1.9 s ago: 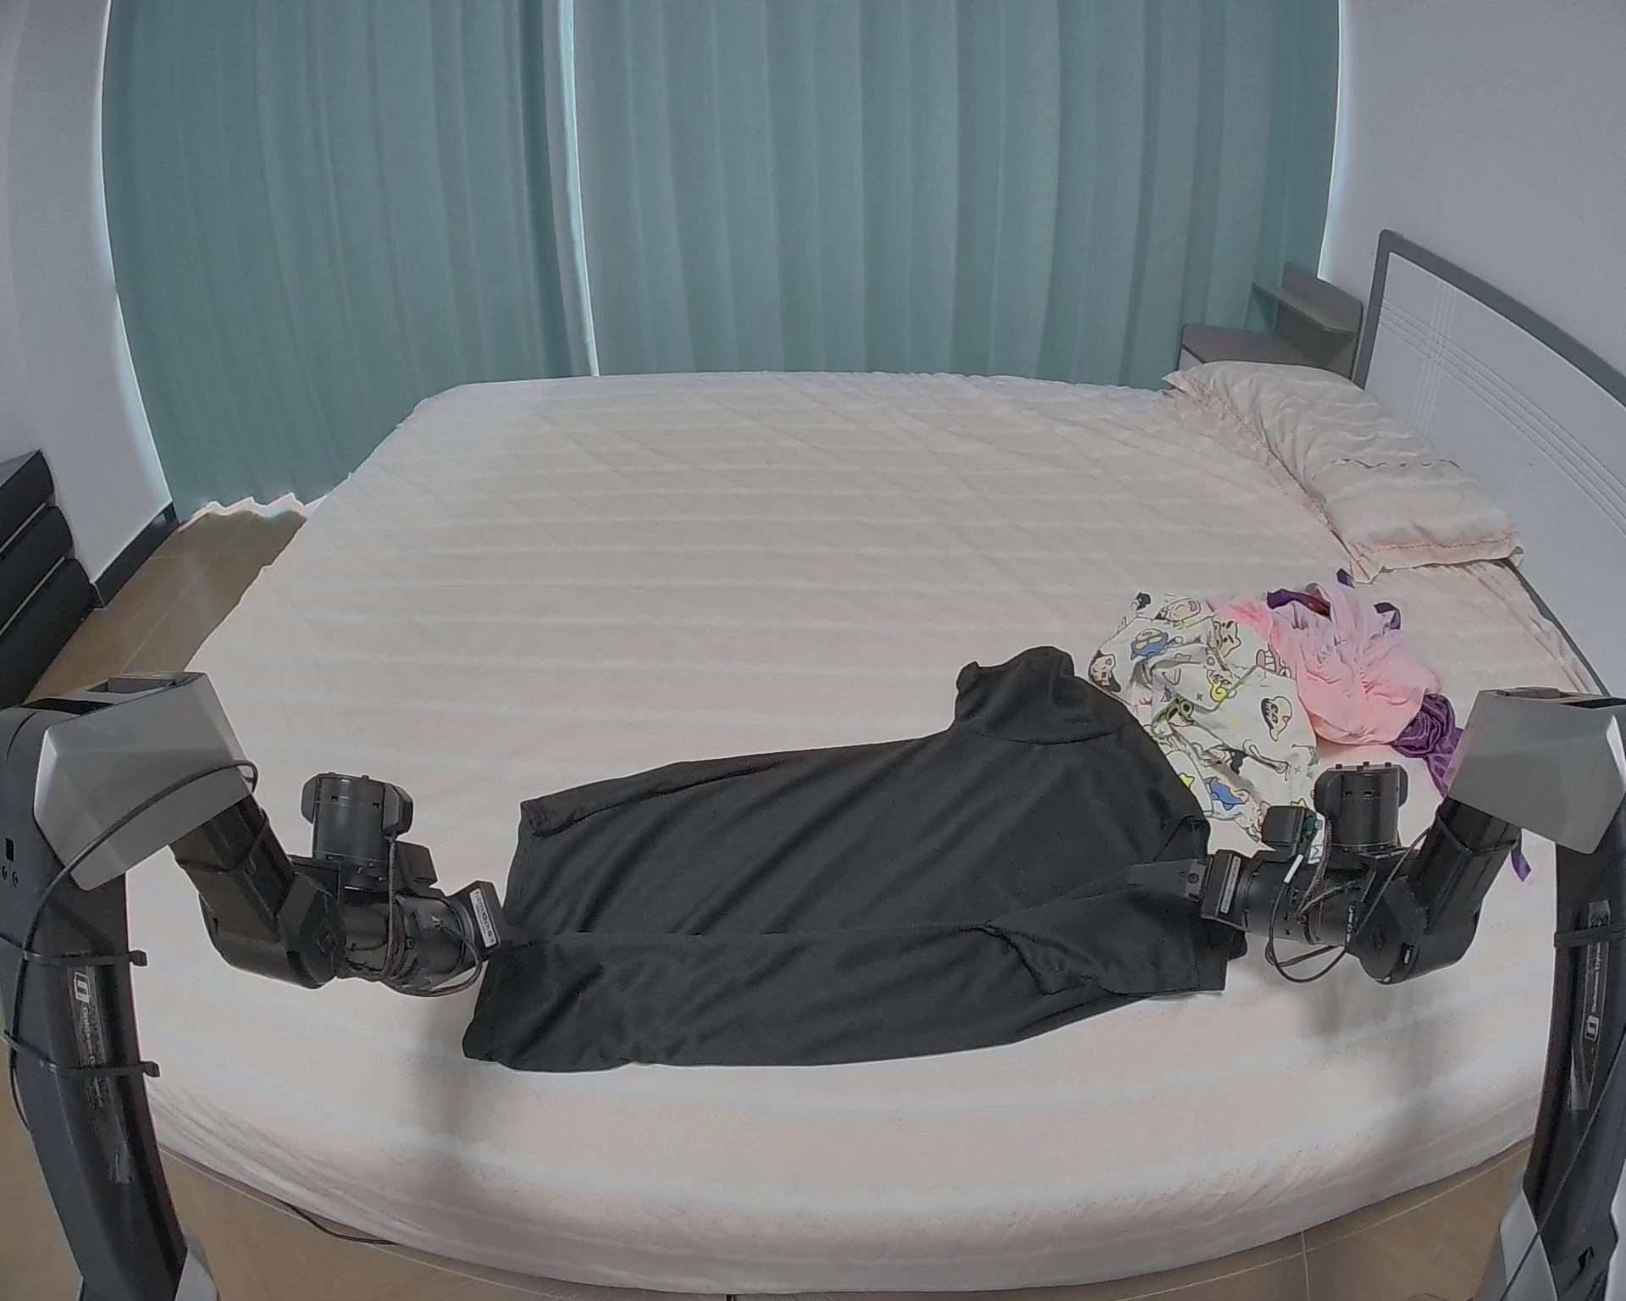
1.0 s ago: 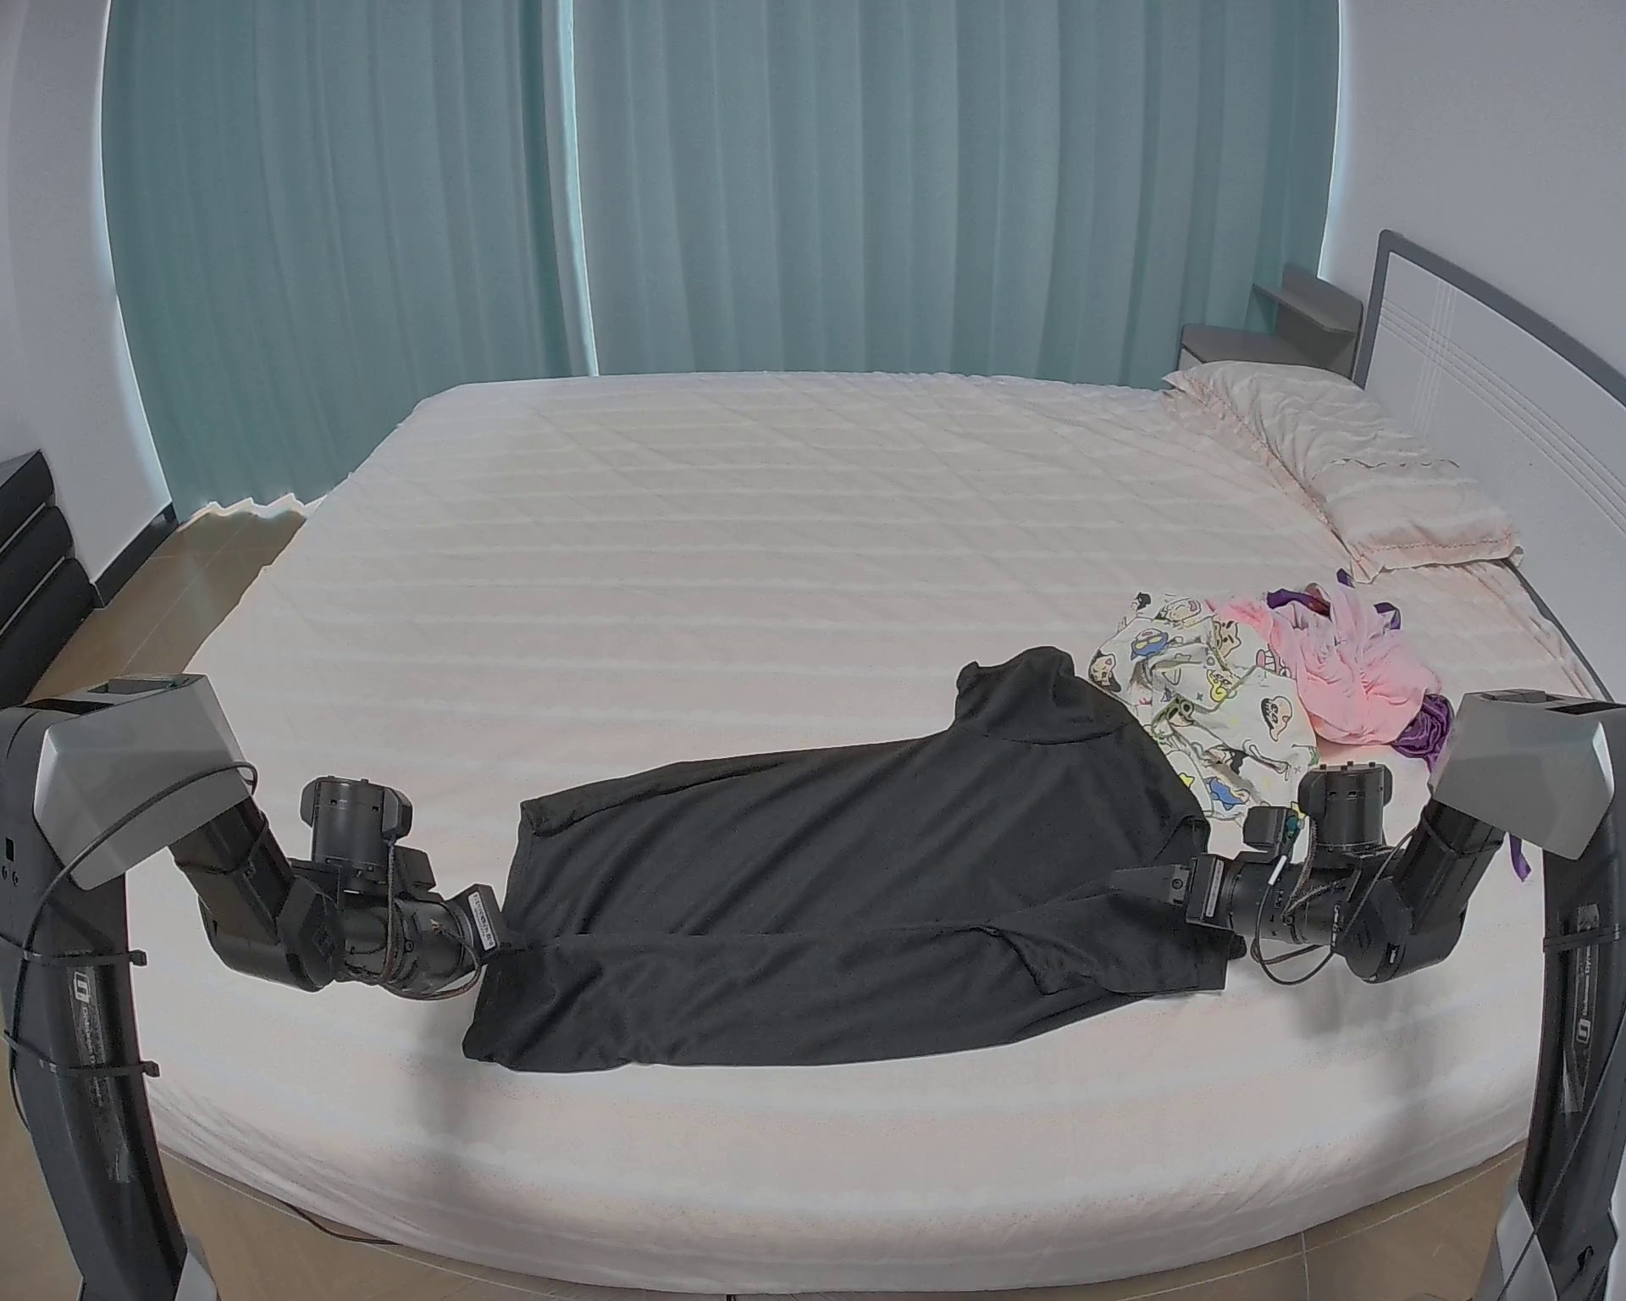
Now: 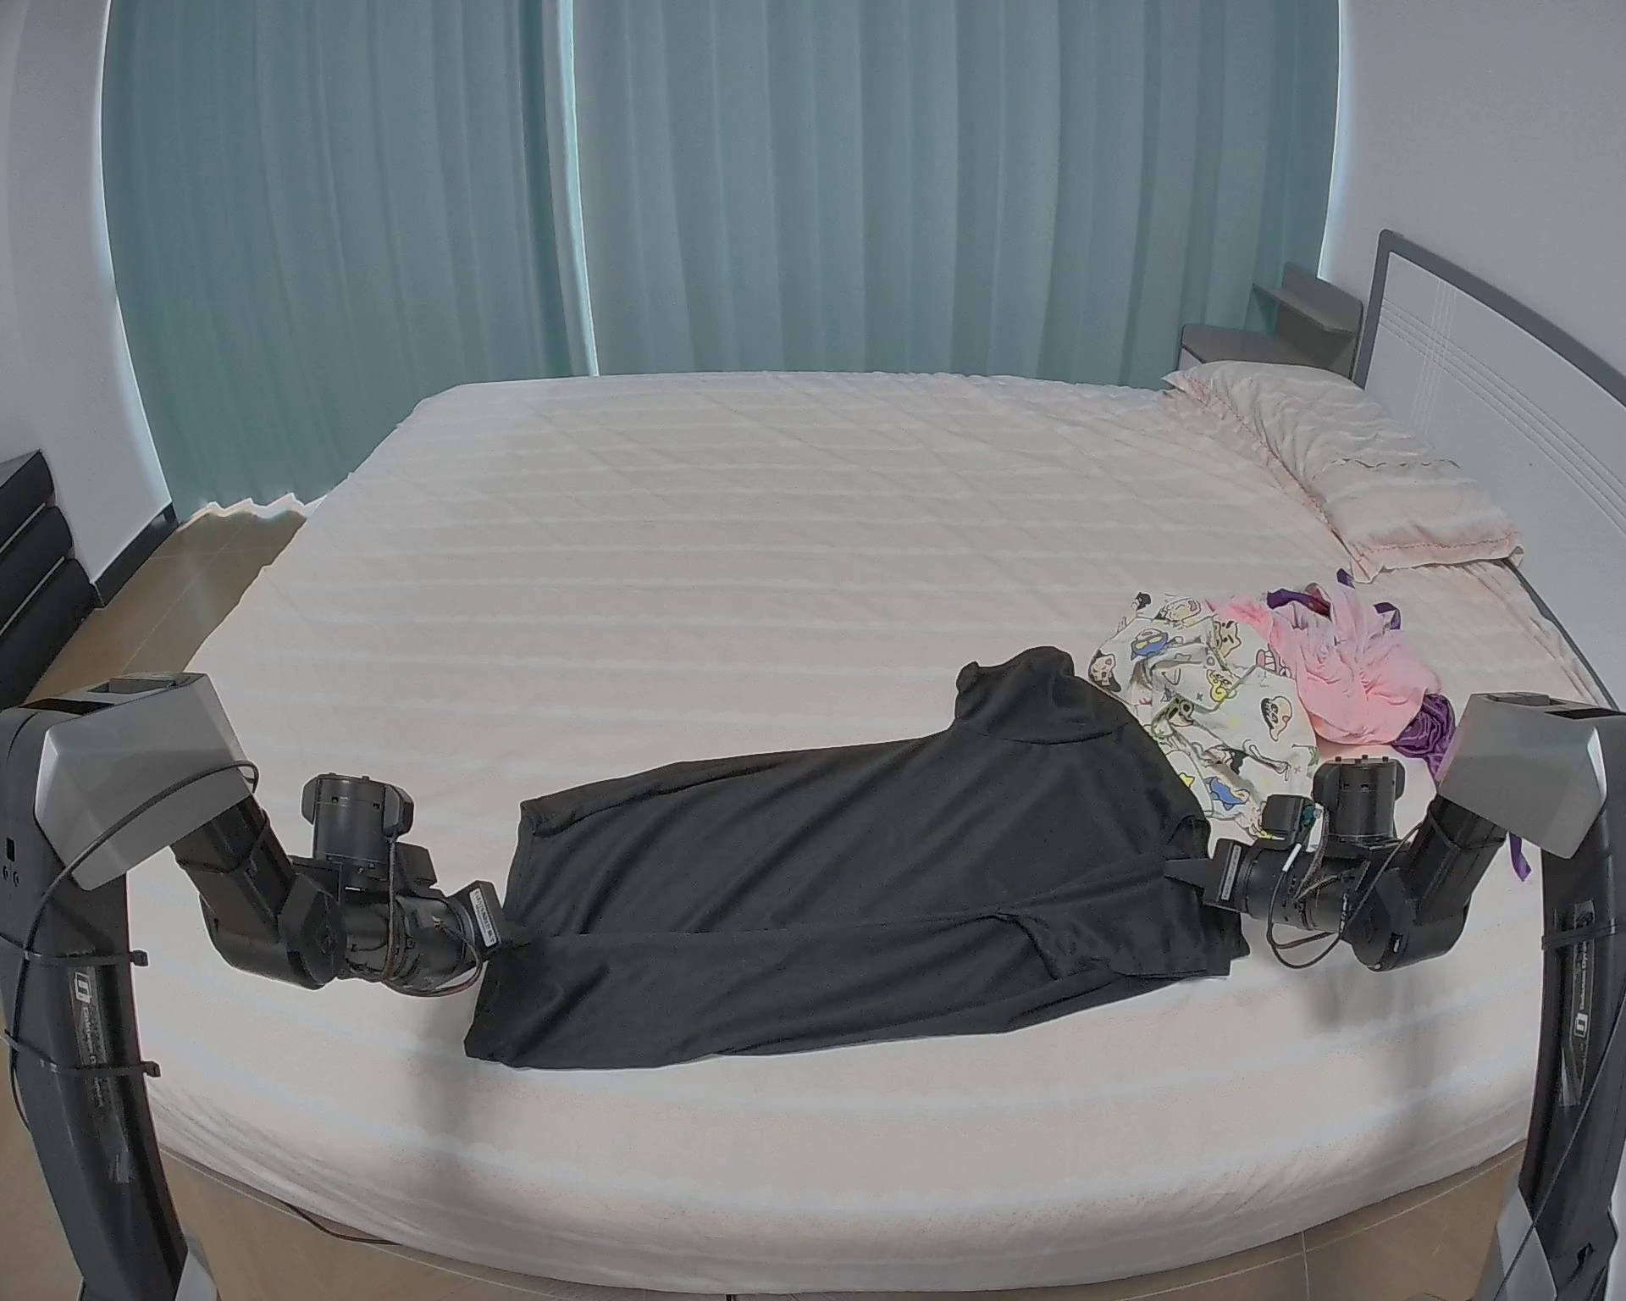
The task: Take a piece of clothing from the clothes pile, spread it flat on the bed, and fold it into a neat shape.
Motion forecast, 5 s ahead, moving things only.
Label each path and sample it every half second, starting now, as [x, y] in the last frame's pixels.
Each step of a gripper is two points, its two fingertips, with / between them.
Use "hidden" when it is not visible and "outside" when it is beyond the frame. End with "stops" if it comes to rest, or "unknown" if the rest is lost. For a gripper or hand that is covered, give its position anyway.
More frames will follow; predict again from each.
black T-shirt: [877, 884] [877, 884] [881, 919] [881, 967] [854, 973] [827, 980] [810, 983] stops
robot's left gripper: [513, 944]/[525, 938] [467, 951]/[542, 900] [420, 940]/[486, 872] [418, 944]/[485, 877] [434, 949]/[501, 881] [444, 904]/[515, 836] [476, 925]/[550, 862] [463, 879]/[533, 814] [439, 826]/[501, 755] [440, 854]/[504, 791] [427, 866]/[500, 820]
robot's right gripper: [1173, 865]/[1178, 866] [1168, 829]/[1228, 856] [1191, 813]/[1250, 848] [1193, 812]/[1252, 848] [1182, 811]/[1243, 846] [1165, 818]/[1227, 852] [1160, 826]/[1222, 859] [1160, 828]/[1222, 860] [1155, 833]/[1217, 865] [1142, 840]/[1205, 869] [1133, 842]/[1197, 871]

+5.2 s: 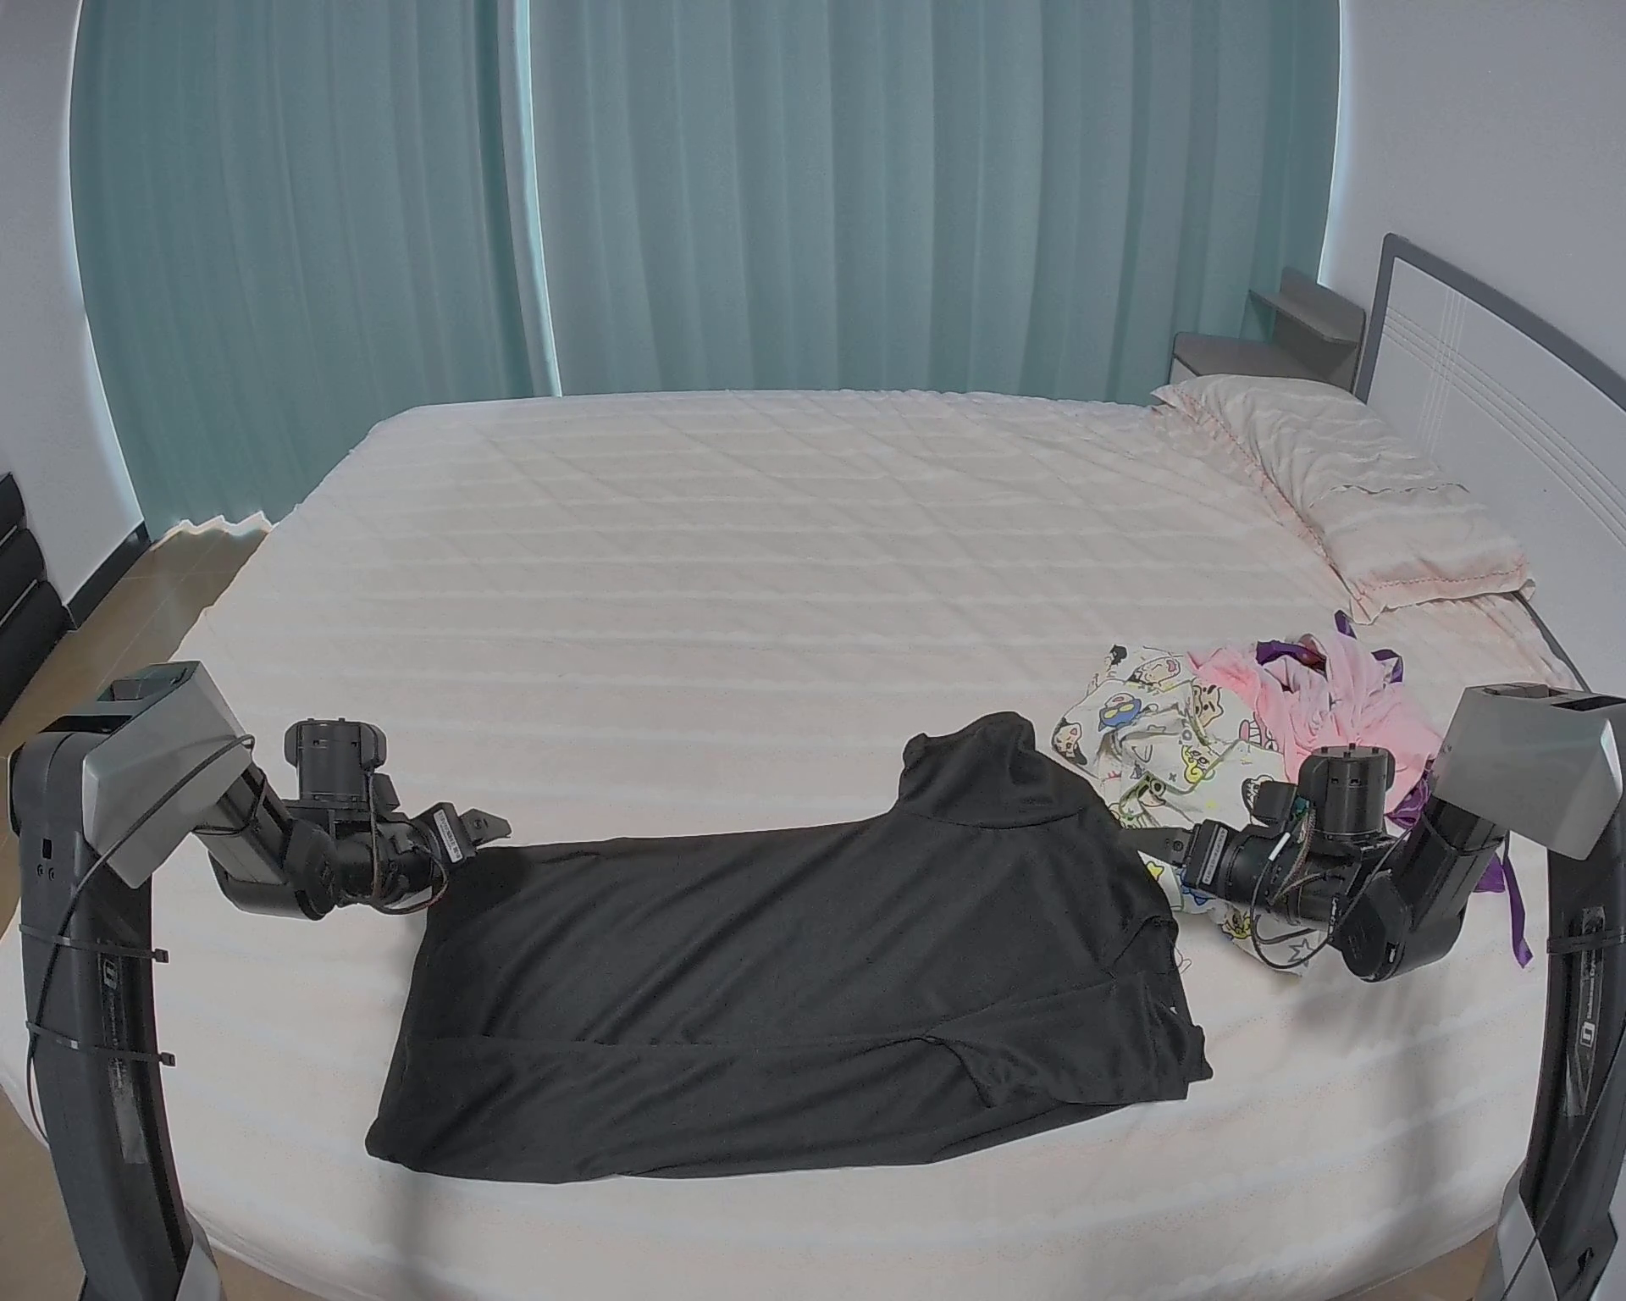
black T-shirt: [808, 981] [808, 981] [808, 981] [808, 981] [806, 977] [803, 966] [793, 958] [795, 958] [790, 973] [795, 1009] [803, 1027]
robot's left gripper: [429, 873]/[503, 830] [466, 874]/[470, 872] [457, 867]/[462, 864] [454, 861]/[459, 858] [452, 856]/[457, 853] [438, 834]/[442, 831] [414, 808]/[419, 805] [412, 818]/[416, 815] [407, 839]/[411, 836] [404, 893]/[409, 890] [418, 981]/[422, 979]
robot's right gripper: [1125, 834]/[1189, 862] [1074, 791]/[1144, 819] [1020, 751]/[1098, 775] [1010, 767]/[1076, 783] [1058, 763]/[1063, 764] [1093, 730]/[1097, 731] [1081, 718]/[1085, 719] [1093, 716]/[1097, 717] [1113, 744]/[1117, 746] [1129, 820]/[1133, 821] [1138, 890]/[1142, 891]

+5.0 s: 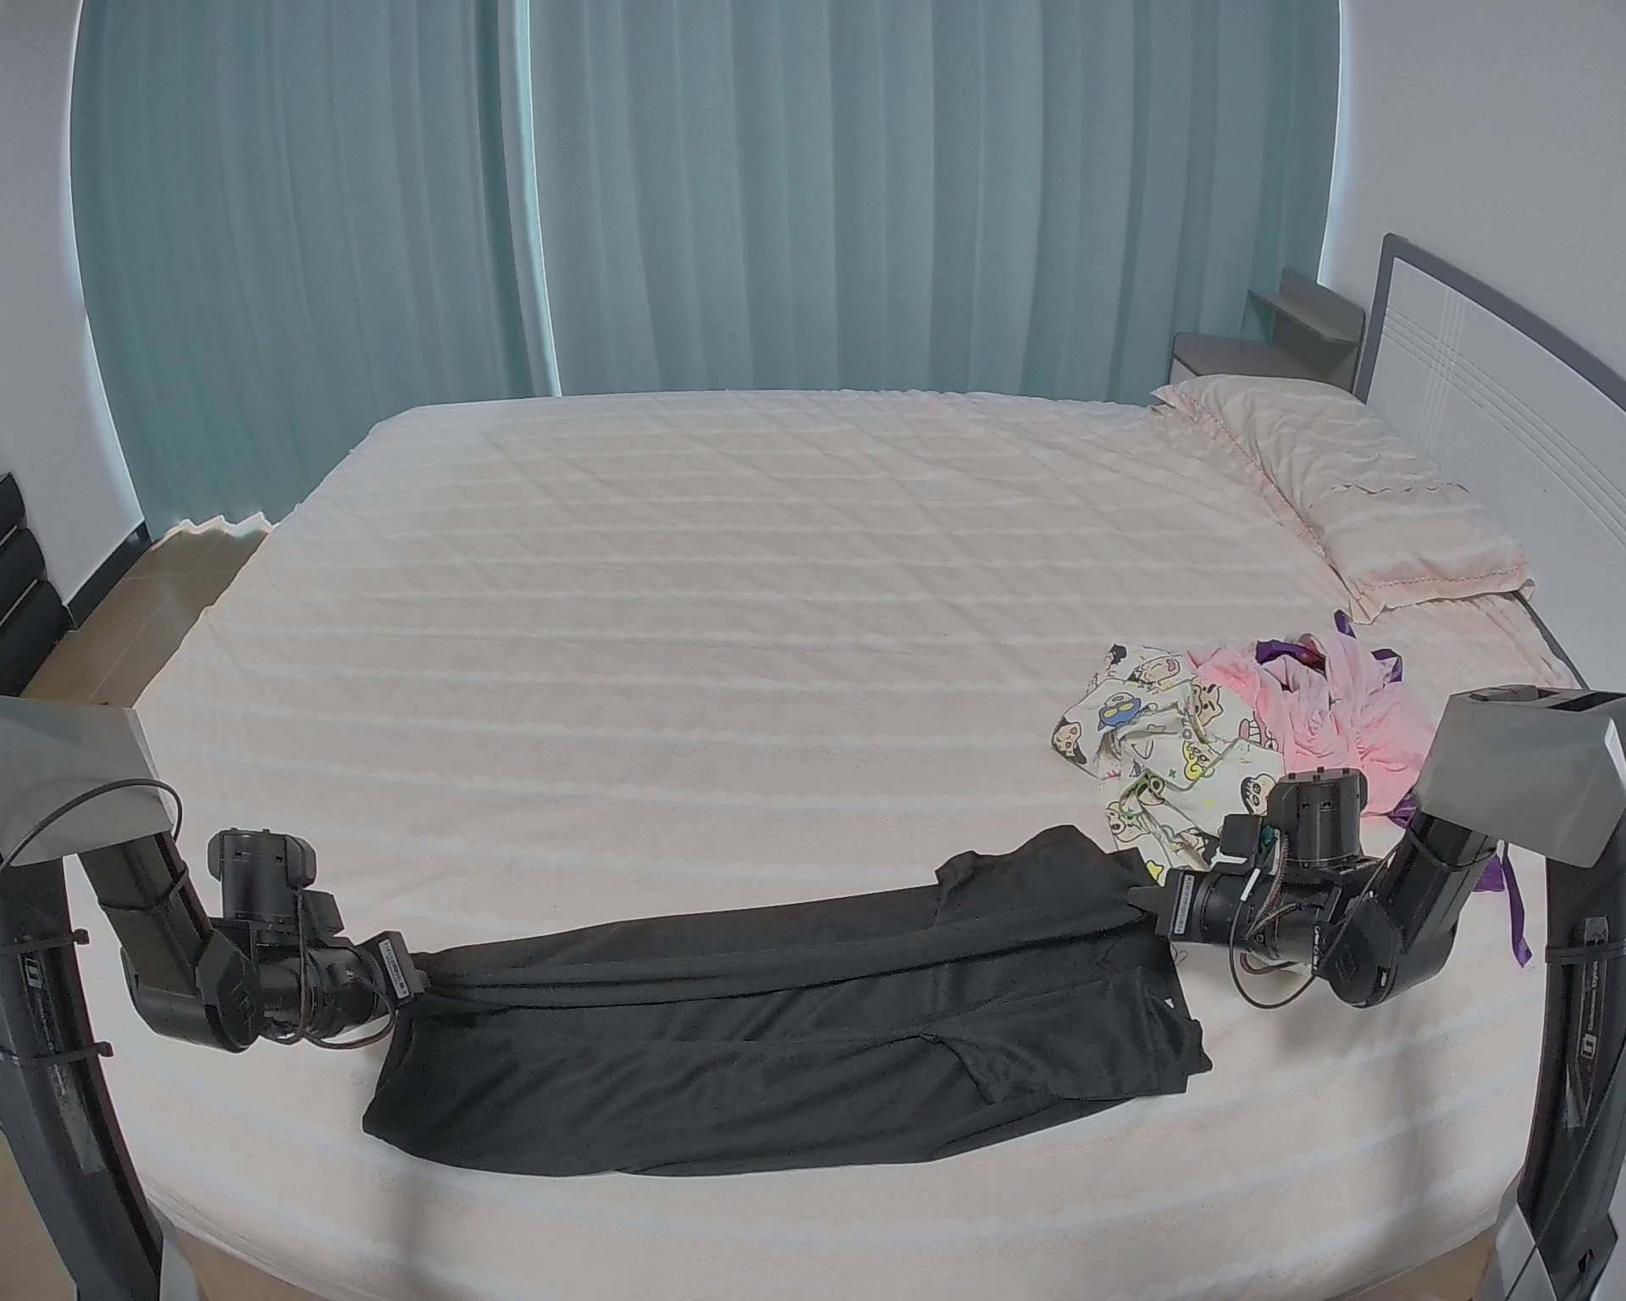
robot's left gripper: [418, 981]/[422, 979] [423, 1011]/[428, 1009] [383, 1030]/[466, 999] [376, 1006]/[434, 938] [378, 980]/[429, 906] stops
robot's right gripper: [1138, 890]/[1142, 891] [1135, 924]/[1139, 924] [1102, 899]/[1177, 908] [1077, 848]/[1150, 864] [1133, 880]/[1207, 902] [1160, 911]/[1236, 932] [1063, 891]/[1142, 906] [1035, 889]/[1115, 901] [1042, 882]/[1121, 895] [1096, 924]/[1100, 924] [1122, 926]/[1126, 926]

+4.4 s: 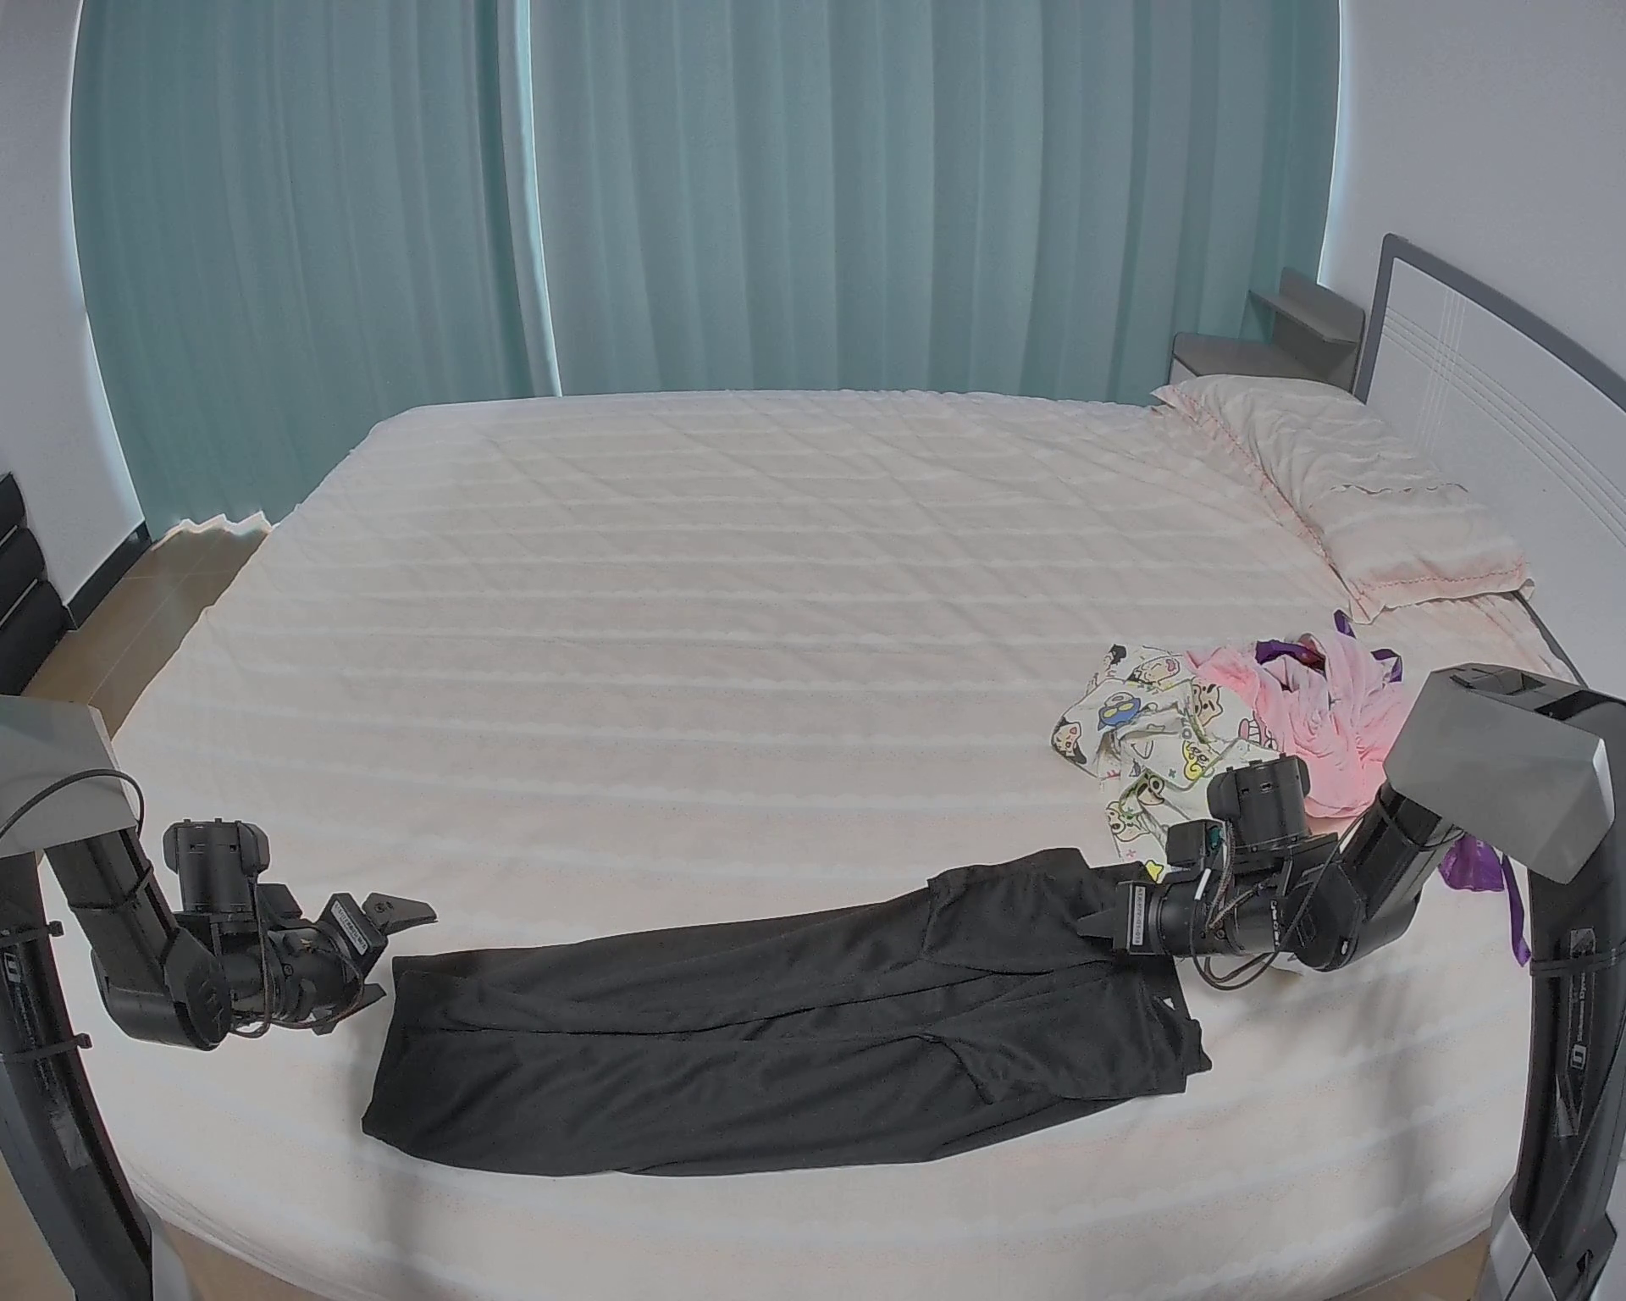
robot's left gripper: [380, 988]/[430, 915] [381, 989]/[431, 915] [381, 989]/[431, 916] [380, 990]/[431, 916] [380, 991]/[431, 918] [381, 992]/[432, 919] [381, 992]/[432, 919] [378, 982]/[430, 909] [397, 974]/[460, 905] [397, 996]/[469, 942] [423, 1005]/[428, 1003]
robot's right gripper: [1083, 922]/[1096, 923] [1123, 928]/[1127, 928] [1071, 873]/[1150, 881] [955, 850]/[1048, 859] [909, 872]/[1006, 870] [950, 870]/[956, 870] [912, 868]/[966, 864] [932, 841]/[1031, 856] [981, 838]/[1076, 861] [986, 842]/[1081, 865] [988, 853]/[1082, 875]

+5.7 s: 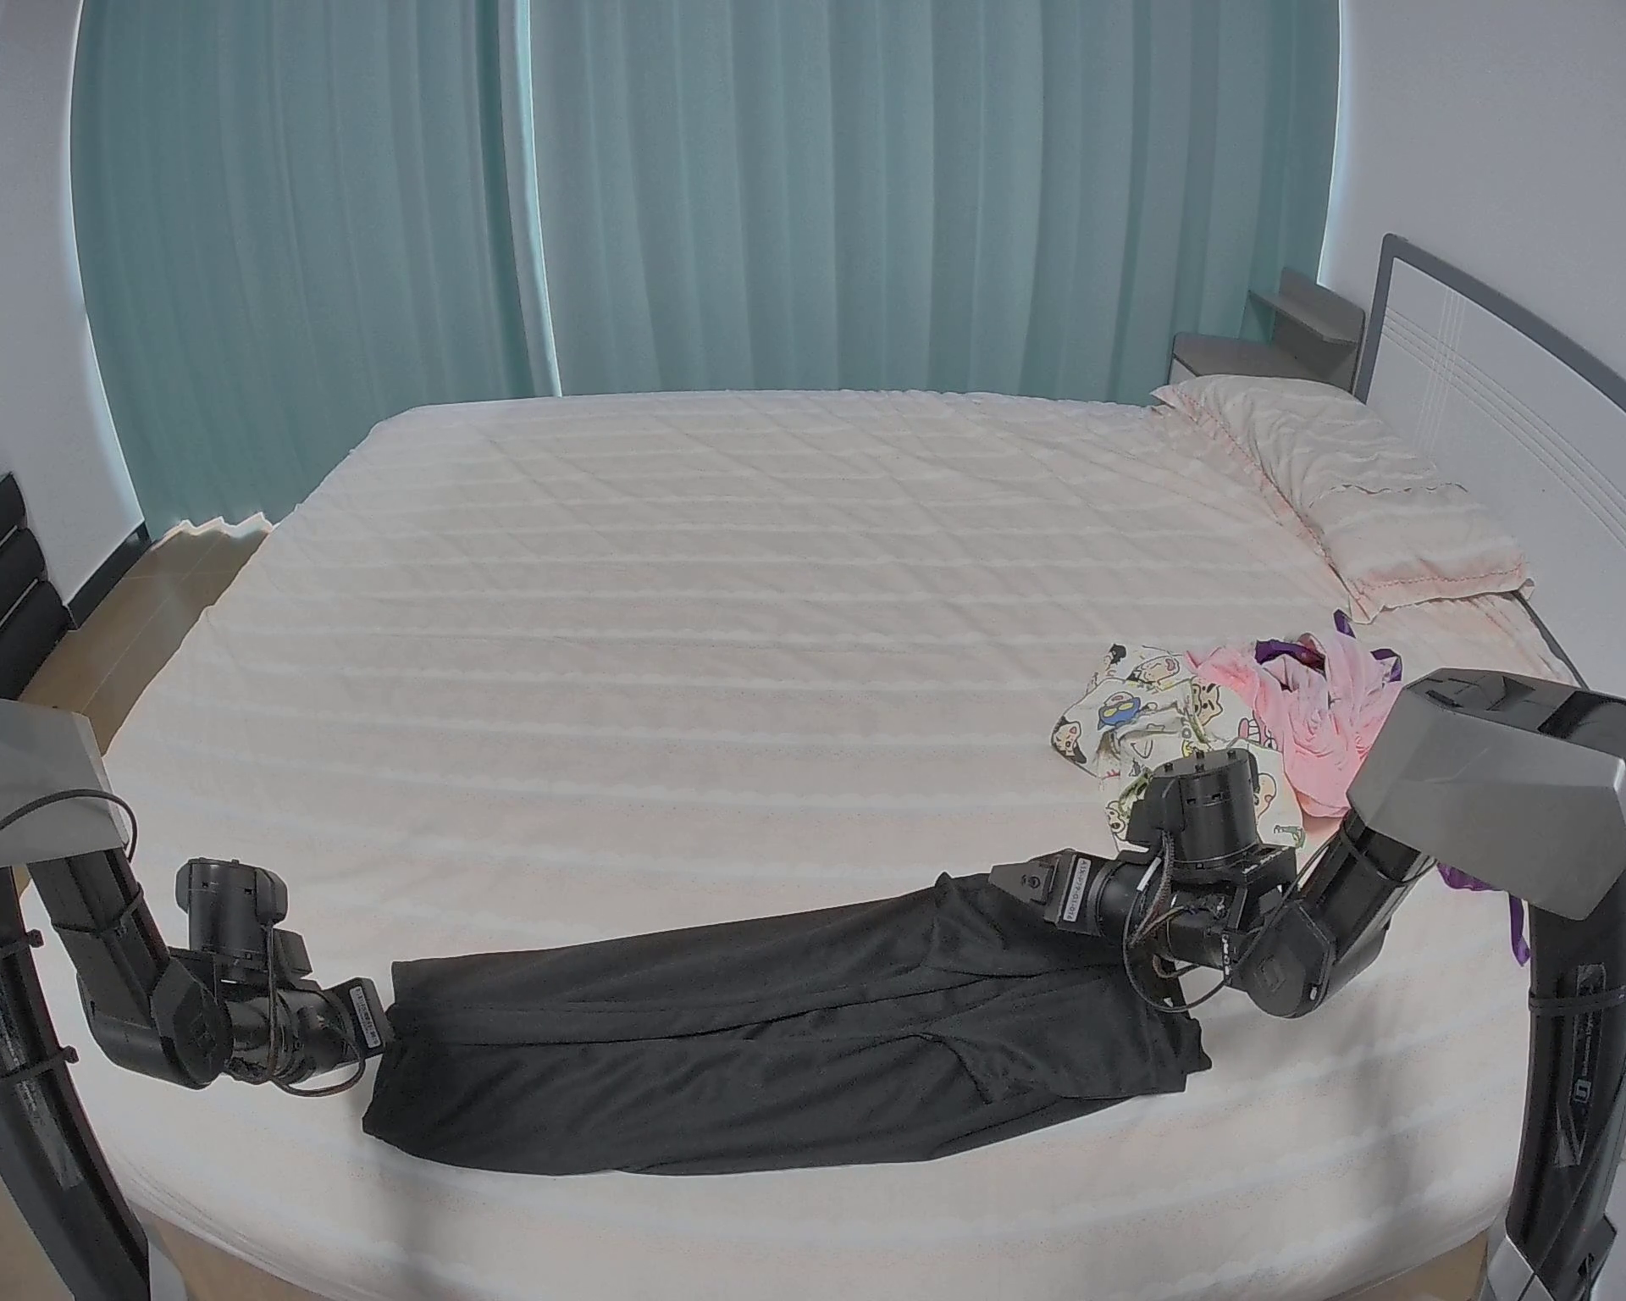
robot's left gripper: [382, 1032]/[387, 1030] [354, 1045]/[418, 1023] [350, 986]/[418, 921] [377, 985]/[444, 922] [417, 959]/[421, 956] [406, 918]/[409, 915] [399, 936]/[415, 918] [361, 1014]/[433, 955] [351, 1079]/[437, 1050] [375, 1077]/[409, 1068] [373, 1107]/[379, 1106]
robot's right gripper: [999, 870]/[1093, 892] [1047, 869]/[1137, 895] [1047, 866]/[1137, 892] [1046, 874]/[1136, 900] [1050, 876]/[1139, 902] [1062, 877]/[1150, 904] [1078, 887]/[1163, 917] [1096, 892]/[1178, 931] [1118, 920]/[1198, 957] stops

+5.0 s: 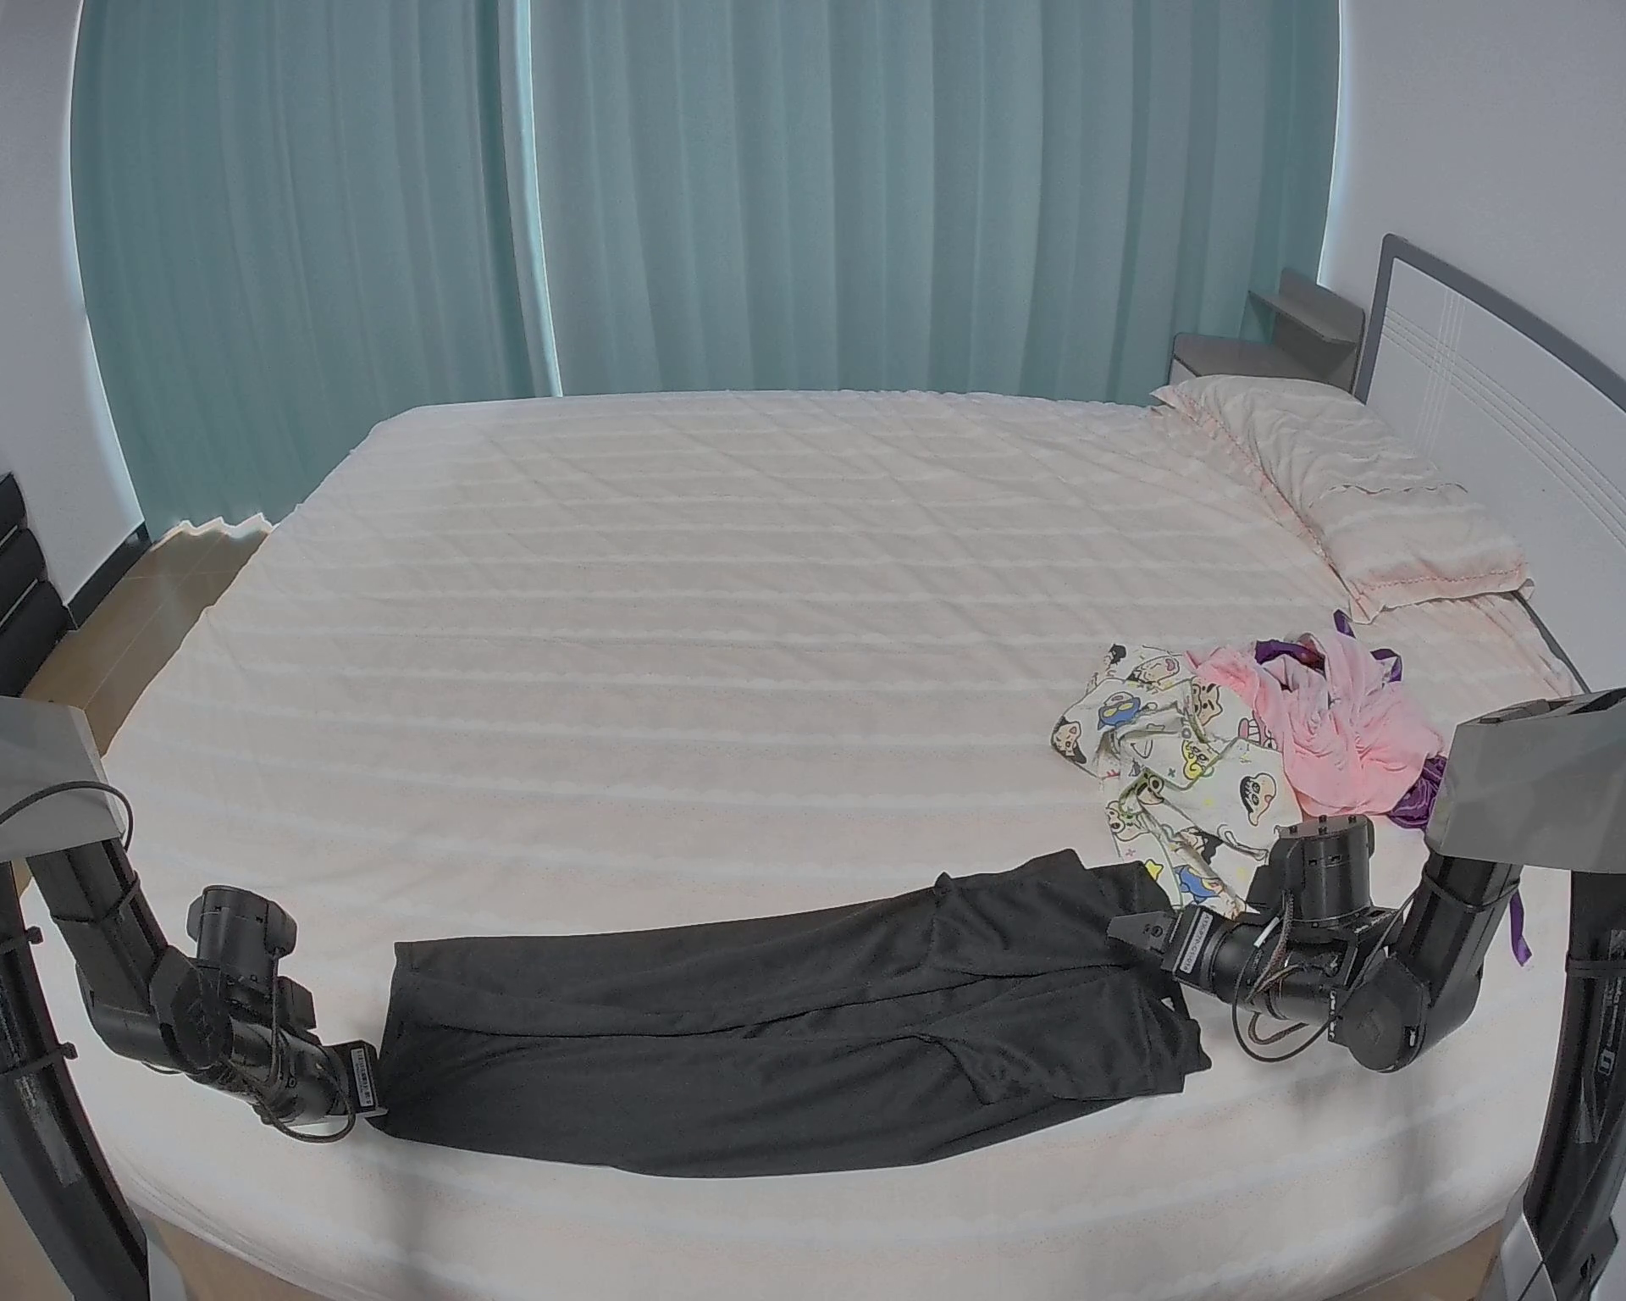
robot's left gripper: [373, 1107]/[379, 1106] [334, 1107]/[410, 1094] [342, 1017]/[421, 971] [372, 1012]/[449, 972] [391, 1022]/[472, 996] [421, 1025]/[473, 1011] [431, 1018]/[439, 1016] [399, 1022]/[477, 992] [407, 1014]/[478, 984] [399, 1014]/[472, 987] [423, 1011]/[490, 979]

